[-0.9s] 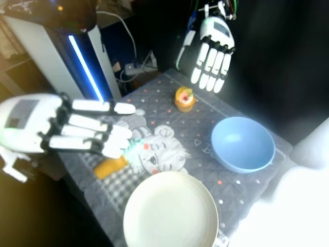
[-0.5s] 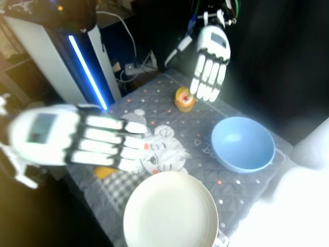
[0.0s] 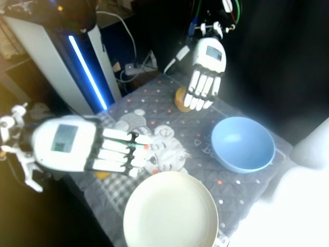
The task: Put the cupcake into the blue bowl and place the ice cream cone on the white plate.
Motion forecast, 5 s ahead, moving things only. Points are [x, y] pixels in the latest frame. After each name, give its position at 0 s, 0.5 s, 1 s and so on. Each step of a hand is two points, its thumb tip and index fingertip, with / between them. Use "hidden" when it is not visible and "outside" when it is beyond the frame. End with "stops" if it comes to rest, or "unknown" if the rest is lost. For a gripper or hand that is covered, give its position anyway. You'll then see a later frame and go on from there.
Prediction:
orange cupcake with fruit topping: [185, 99] [185, 99] [185, 99] [185, 99] [185, 97] [187, 92] [199, 83] [222, 78] [247, 92] [252, 106] [245, 117]
mint swirl ice cream cone: [122, 159] [122, 159] [122, 159] [122, 159] [122, 158] [122, 154] [126, 146] [137, 153] [154, 180] [163, 195] [164, 201]
left robot hand: [103, 119]/[152, 140] [104, 124]/[149, 146] [108, 130]/[148, 151] [113, 138]/[144, 154] [118, 144]/[139, 156] [121, 143]/[137, 154] [124, 135]/[140, 147] [134, 142]/[148, 157] [151, 169]/[169, 188] [162, 185]/[183, 205] [164, 191]/[186, 211]
right robot hand: [164, 73]/[186, 106] [163, 77]/[181, 111] [164, 81]/[181, 114] [165, 83]/[181, 116] [169, 88]/[181, 112] [176, 90]/[184, 103] [187, 82]/[196, 94] [207, 80]/[220, 91] [230, 96]/[248, 105] [234, 110]/[253, 121] [227, 118]/[246, 132]

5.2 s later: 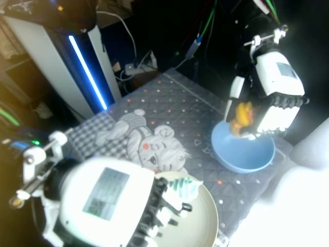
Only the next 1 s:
orange cupcake with fruit topping: [242, 120] [243, 134] [239, 144]
mint swirl ice cream cone: [164, 203] [168, 205] [185, 225]
left robot hand: [164, 193]/[186, 213] [162, 188]/[194, 205] [160, 183]/[230, 179]
right robot hand: [225, 121]/[243, 135] [225, 123]/[252, 150] [210, 119]/[265, 160]

